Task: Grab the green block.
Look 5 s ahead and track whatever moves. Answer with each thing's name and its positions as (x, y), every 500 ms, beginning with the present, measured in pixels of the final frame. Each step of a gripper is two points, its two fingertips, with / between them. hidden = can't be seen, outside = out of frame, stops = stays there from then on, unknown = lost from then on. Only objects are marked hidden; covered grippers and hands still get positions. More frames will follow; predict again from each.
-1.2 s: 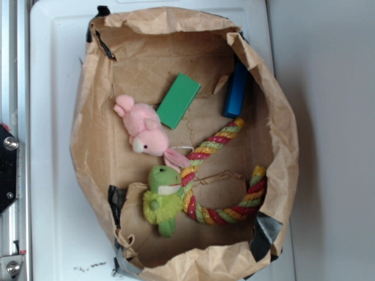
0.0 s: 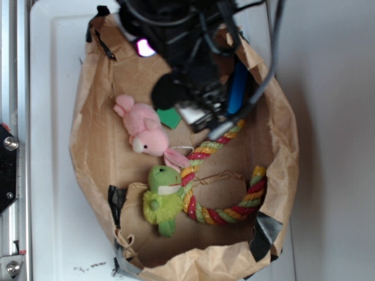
black robot gripper: (148, 52)/(187, 111) (154, 73)/(193, 123) (144, 97)/(183, 133) (142, 106)/(178, 134) (142, 106)/(178, 134) (154, 102)/(186, 128) (146, 103)/(177, 129) (145, 87)/(182, 115) (154, 78)/(193, 104) (156, 84)/(192, 105) (156, 95)/(190, 111)

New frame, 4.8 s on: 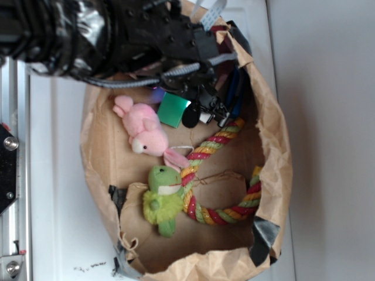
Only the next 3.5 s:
green block: (178, 101) (178, 101) (178, 101) (179, 102) (175, 105) (160, 115) (144, 124) (132, 132)
black robot gripper: (158, 88)/(192, 106) (156, 97)/(190, 113) (158, 97)/(191, 113) (164, 95)/(193, 110) (163, 95)/(189, 114) (151, 102)/(175, 128) (139, 109)/(161, 142) (129, 114)/(150, 153)

